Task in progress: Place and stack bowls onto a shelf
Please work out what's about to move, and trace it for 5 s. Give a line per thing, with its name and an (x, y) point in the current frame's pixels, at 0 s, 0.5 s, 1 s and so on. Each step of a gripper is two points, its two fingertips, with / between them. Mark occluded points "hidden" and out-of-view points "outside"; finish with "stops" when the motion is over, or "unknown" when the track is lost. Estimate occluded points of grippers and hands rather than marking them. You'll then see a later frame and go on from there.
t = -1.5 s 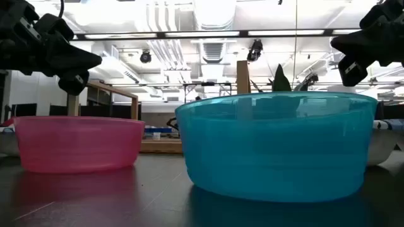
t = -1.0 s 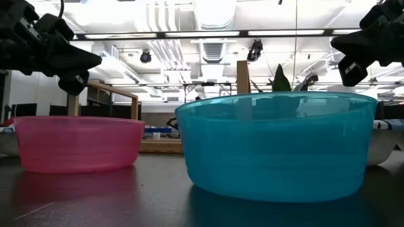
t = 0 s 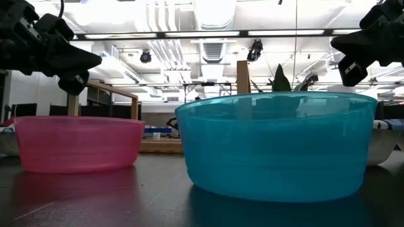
patterned paper bowl: (39, 141) (39, 141) (39, 141) (39, 141) (39, 141) (39, 141) (39, 141) (40, 140) (58, 128) (110, 106) (147, 108)
left gripper: (101, 62)/(101, 59) (102, 49)/(102, 45) (104, 36)/(104, 32) (96, 1)/(96, 0) outside (61, 77)/(44, 77) (57, 118)/(52, 116) (64, 137)/(59, 134) (76, 121)/(74, 120) (110, 97)/(107, 96) (139, 101)/(136, 100)
right gripper: (331, 45)/(331, 41) (328, 34)/(329, 31) (325, 24)/(326, 20) outside outside outside outside outside outside outside outside

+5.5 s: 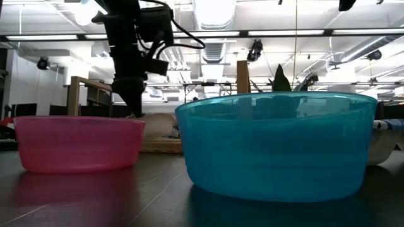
pink plastic bowl: (79, 144) (79, 144) (79, 144) (79, 144) (79, 144) (81, 144) (115, 126) (185, 94) (209, 110) (208, 130) (208, 131)
patterned paper bowl: (148, 127) (145, 137) stops
left gripper: (140, 117)/(138, 116) (140, 120)/(138, 115) (115, 90)/(112, 88) (111, 104)/(108, 100) (106, 122)/(103, 118) (98, 140)/(94, 137) (119, 127)/(117, 124) (179, 97)/(177, 94) (199, 115)/(198, 113) (199, 127)/(198, 125) (198, 128)/(199, 125)

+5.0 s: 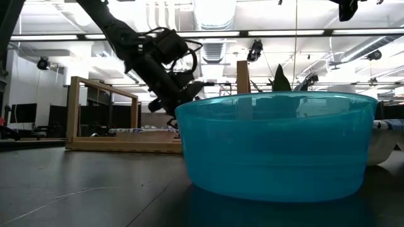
patterned paper bowl: hidden hidden hidden hidden hidden hidden hidden hidden hidden (50, 78) (102, 96)
left gripper: (198, 128)/(199, 125) (207, 105)/(201, 101) (195, 131)/(193, 127) (188, 119)/(187, 115) (131, 106)/(128, 102) (47, 118)/(45, 112) (0, 133)/(0, 126) (10, 115)/(9, 111) (34, 81)/(32, 77) (62, 58)/(59, 55) (102, 80)/(99, 78)

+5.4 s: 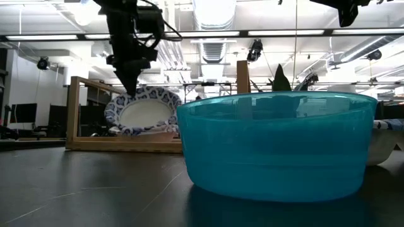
blue plastic bowl: (276, 145) (276, 145) (276, 145) (276, 145) (276, 145) (276, 145) (276, 145) (276, 145) (276, 145) (276, 145) (260, 146)
patterned paper bowl: (143, 111) (145, 123) (146, 132) stops
left gripper: (134, 97)/(132, 96) (142, 95)/(139, 94) (152, 90)/(149, 89) (167, 70)/(168, 66) (175, 51)/(181, 40) (187, 48)/(200, 25) (218, 65)/(236, 45) (225, 83)/(242, 72) (221, 100)/(234, 93) (229, 123)/(239, 114) (227, 127)/(231, 121)

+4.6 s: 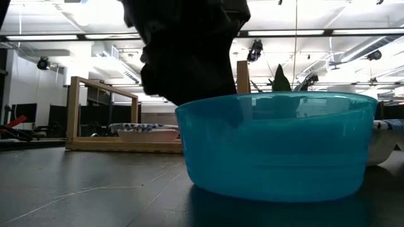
blue plastic bowl: (276, 145) (256, 146) (202, 74) (189, 90) (201, 109) (205, 116) (207, 121) (208, 126) (208, 130) stops
left gripper: (231, 127)/(240, 119) (226, 127)/(229, 122) (193, 69)/(194, 66) (182, 79)/(183, 76) (192, 98)/(194, 96) (196, 105)/(198, 103) (198, 108)/(201, 106) (201, 109)/(204, 107) (204, 109)/(207, 106) (209, 97)/(213, 94) (218, 68)/(222, 64)

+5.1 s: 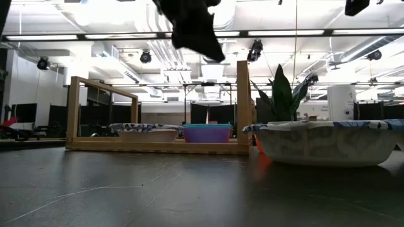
patterned paper bowl: (328, 143) (328, 143) (328, 143) (328, 143) (328, 143) (328, 143) (328, 143) (326, 142) (322, 142) (318, 142) (315, 142)
left gripper: (220, 62)/(224, 58) (211, 41)/(216, 37) (203, 20)/(207, 16) (209, 20)/(213, 16) (210, 20)/(213, 16) (210, 18)/(214, 15) (259, 35)/(269, 28) (331, 70)/(349, 58) (329, 86)/(347, 75) (327, 102)/(345, 92) (326, 111)/(343, 102)

